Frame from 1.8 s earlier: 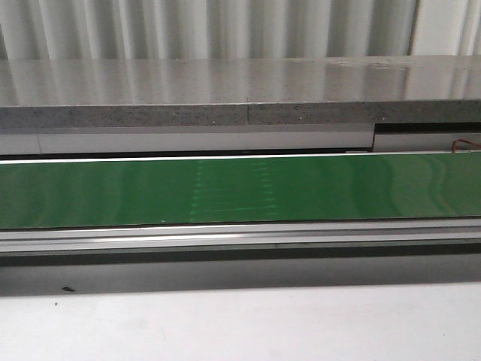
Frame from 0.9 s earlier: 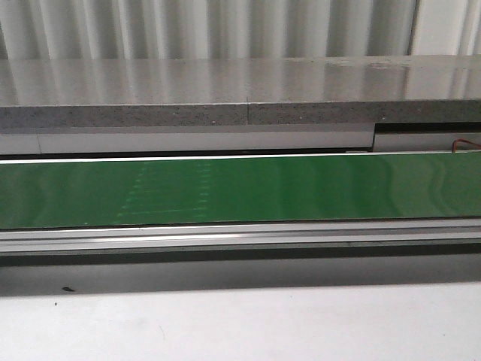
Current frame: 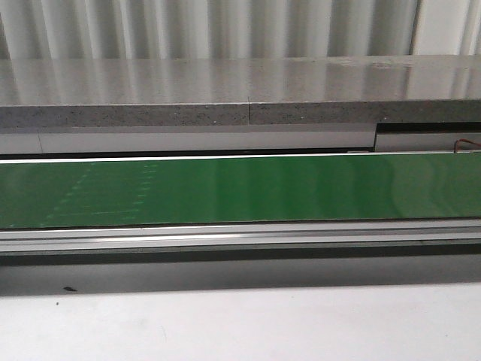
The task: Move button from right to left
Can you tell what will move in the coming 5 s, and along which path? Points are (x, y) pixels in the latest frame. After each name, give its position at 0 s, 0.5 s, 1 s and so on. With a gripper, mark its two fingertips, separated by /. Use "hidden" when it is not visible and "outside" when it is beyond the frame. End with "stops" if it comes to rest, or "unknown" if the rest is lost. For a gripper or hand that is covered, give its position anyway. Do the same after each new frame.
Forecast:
push button with yellow cap: hidden hidden hidden hidden hidden hidden (478, 127) (472, 156) (453, 162) (422, 162) (387, 163)

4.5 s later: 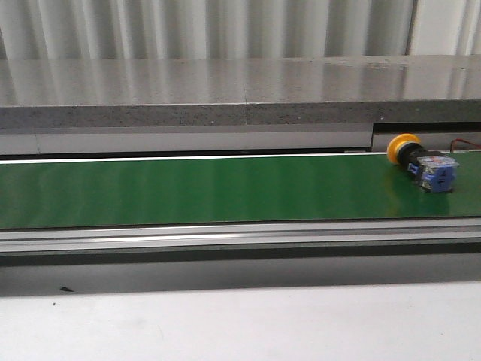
push button with yellow cap: (422, 162) (387, 163) (353, 165) (320, 166) (287, 167) (254, 167) (221, 168) (186, 169) (145, 143) (52, 105) hidden
robot's left gripper: outside outside outside outside outside (25, 97)/(80, 36) (130, 137)/(192, 106) (149, 191)/(212, 179) (149, 187)/(179, 184) (15, 127)/(46, 127) outside

